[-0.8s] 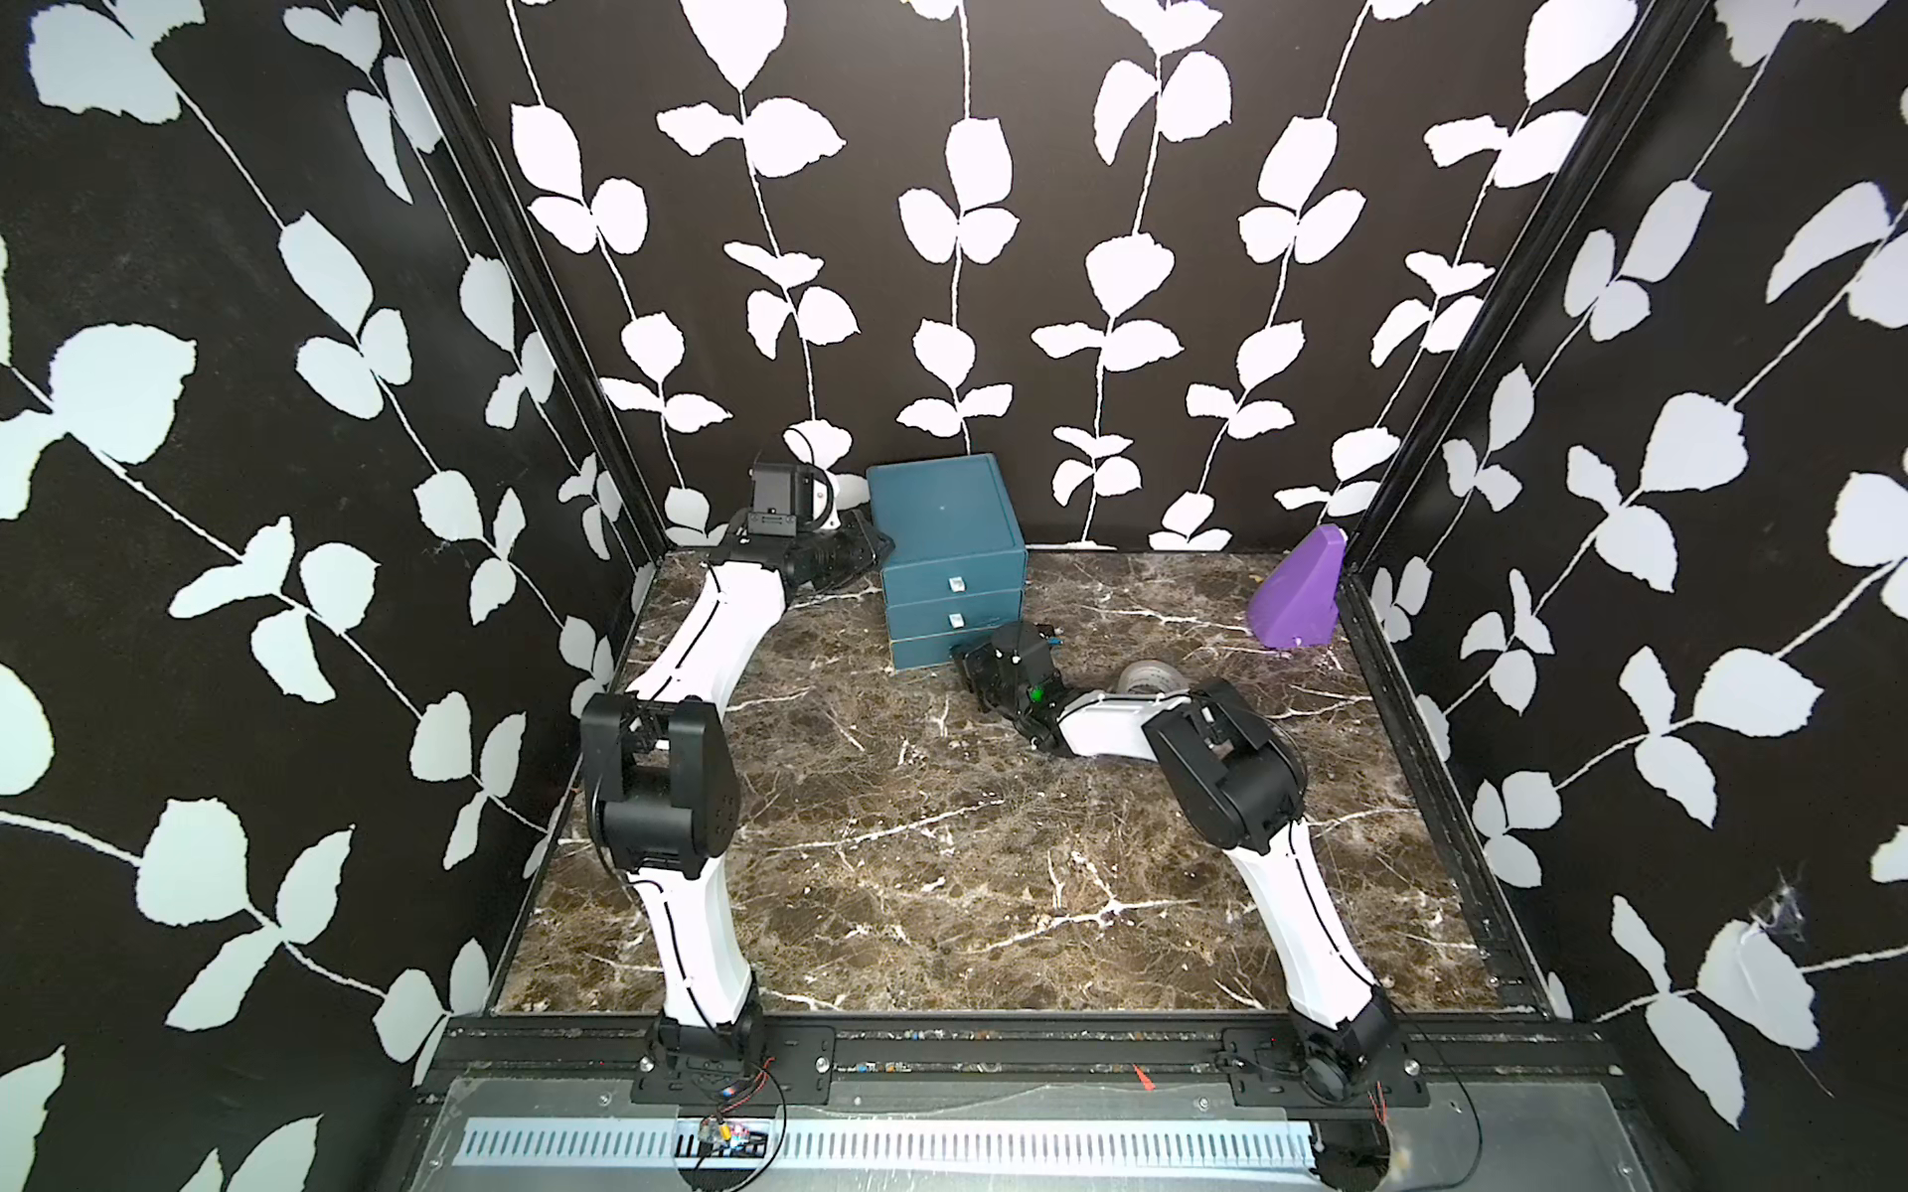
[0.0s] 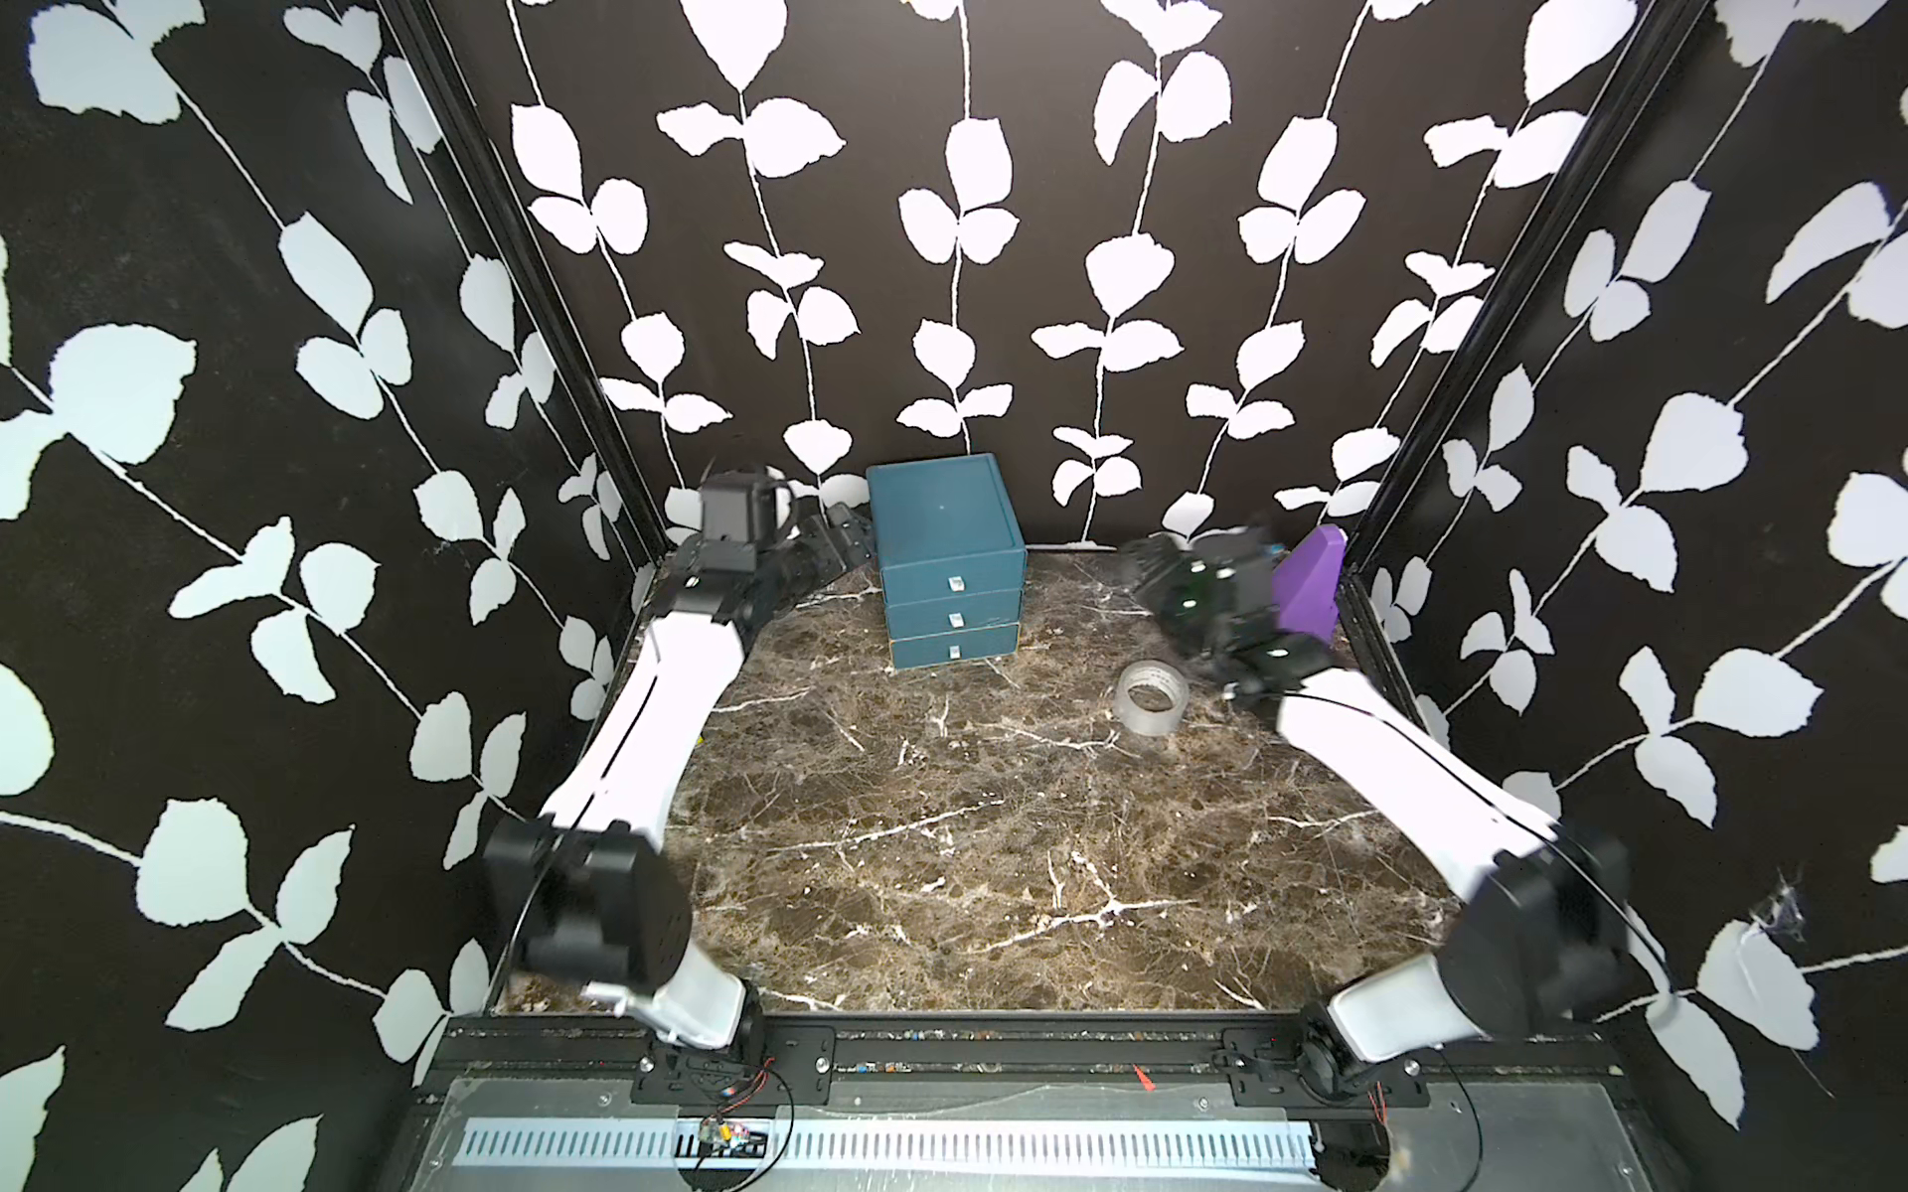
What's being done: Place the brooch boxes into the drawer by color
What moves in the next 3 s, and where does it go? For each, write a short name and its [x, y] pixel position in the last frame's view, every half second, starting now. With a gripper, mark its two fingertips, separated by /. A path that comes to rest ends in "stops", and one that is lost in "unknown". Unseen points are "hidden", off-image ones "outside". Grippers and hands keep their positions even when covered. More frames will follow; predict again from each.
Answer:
robot's left gripper: [816, 565]/[872, 528] [705, 660]/[783, 632] [710, 708]/[783, 709] [721, 700]/[791, 700] stops
robot's right gripper: [1121, 549]/[1159, 605] [1269, 683]/[1352, 707] [1233, 722]/[1308, 724] stops

